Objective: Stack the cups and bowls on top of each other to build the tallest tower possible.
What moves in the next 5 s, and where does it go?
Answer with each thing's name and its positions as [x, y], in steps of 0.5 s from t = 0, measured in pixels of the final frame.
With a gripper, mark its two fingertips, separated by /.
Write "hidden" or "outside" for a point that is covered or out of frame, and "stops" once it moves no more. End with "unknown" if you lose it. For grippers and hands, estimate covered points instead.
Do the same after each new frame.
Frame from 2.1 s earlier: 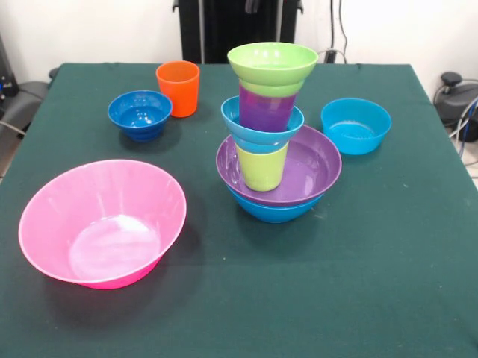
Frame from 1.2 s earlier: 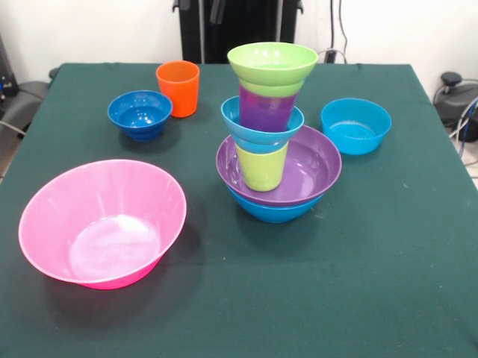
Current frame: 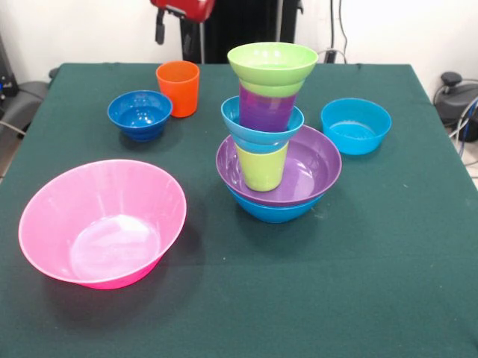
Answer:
gripper: [198, 59]/[177, 54] [215, 64]/[195, 60] [212, 59]/[193, 56] [208, 57]/[189, 53] [194, 58]/[174, 53] [191, 59]/[171, 54] [200, 64]/[179, 59] [208, 67]/[187, 63] [208, 64]/[187, 60] [211, 64]/[190, 60] [214, 58]/[192, 53]

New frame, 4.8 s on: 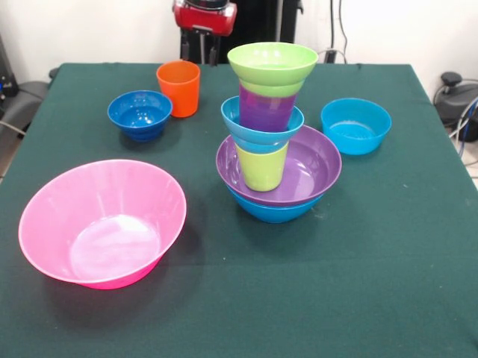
gripper: [211, 64]/[190, 60] [214, 58]/[193, 53] [218, 55]/[196, 50] [220, 59]/[199, 55] [214, 75]/[192, 70] [209, 83]/[185, 77] [209, 83]/[186, 78] [208, 85]/[184, 80] [206, 86]/[183, 81] [208, 82]/[186, 78] [209, 81]/[186, 77]

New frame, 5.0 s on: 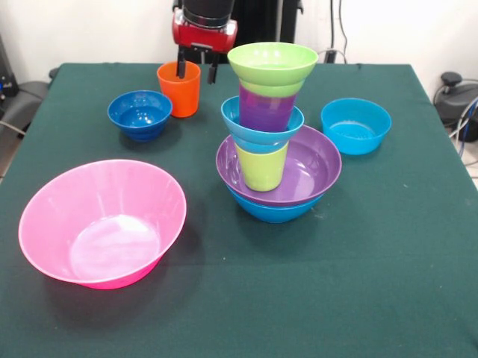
orange cup: [180, 88] [180, 88] [181, 84] [183, 77] [181, 75] [174, 76] [168, 80] [168, 82] [168, 83] [170, 85] [181, 90]
gripper: [209, 81]/[187, 77] [205, 83]/[183, 79] [210, 83]/[189, 80] [210, 80]/[190, 77] [207, 78]/[187, 75] [196, 77]/[176, 73] [187, 77]/[167, 72] [190, 82]/[169, 78] [191, 86]/[170, 82] [195, 85]/[173, 82] [202, 89]/[181, 86]

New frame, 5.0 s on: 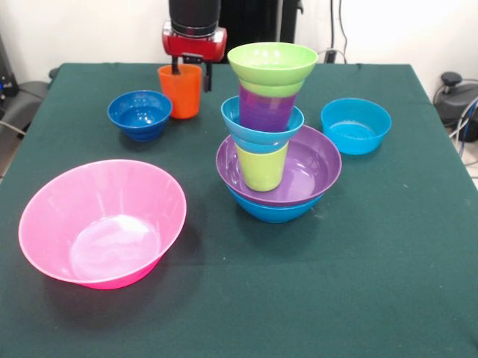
orange cup: [181, 90] [185, 93] [186, 94] [186, 94] [186, 94] [186, 94] [185, 94] [185, 87] [189, 81] [187, 80] [177, 82]
gripper: [204, 90]/[182, 87] [211, 88]/[189, 85] [211, 87]/[188, 84] [213, 87]/[191, 85] [216, 87]/[193, 85] [214, 89]/[192, 87] [211, 88]/[189, 86] [219, 87]/[198, 85] [221, 84]/[200, 83] [215, 83]/[194, 82] [198, 81]/[177, 78]

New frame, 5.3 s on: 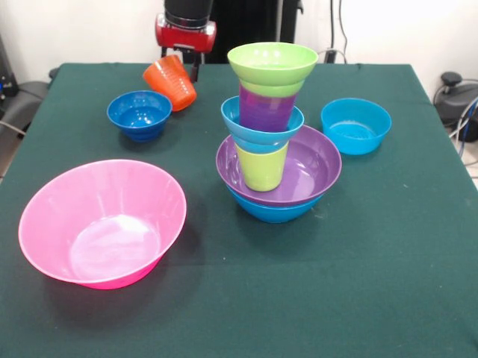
orange cup: [170, 83] [167, 85] [170, 86] [173, 87] [175, 88] [184, 95] stops
gripper: [192, 81]/[170, 78] [189, 83]/[168, 80] [194, 84]/[172, 81] [200, 83]/[179, 80] [203, 85]/[181, 82] [209, 88]/[186, 86] stops

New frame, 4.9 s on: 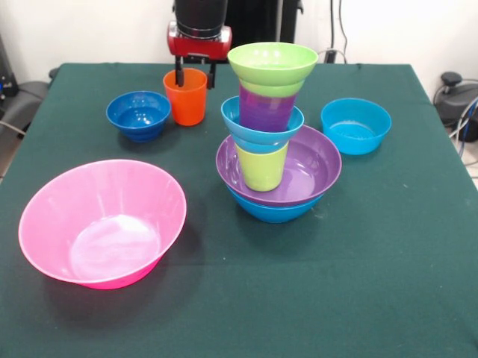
orange cup: [186, 96] [186, 96] [184, 96] [182, 96] [176, 85] [167, 69] [154, 45] [157, 26] [165, 15] [171, 10] [177, 9]
gripper: [208, 87]/[186, 85] [210, 89]/[188, 88] [209, 91]/[201, 91] [204, 91]/[204, 91] [201, 87]/[201, 87] [187, 64]/[187, 64] [175, 39]/[175, 39] [180, 19]/[180, 19] [188, 7]/[188, 7] [195, 1]/[195, 1] [209, 1]/[209, 1]

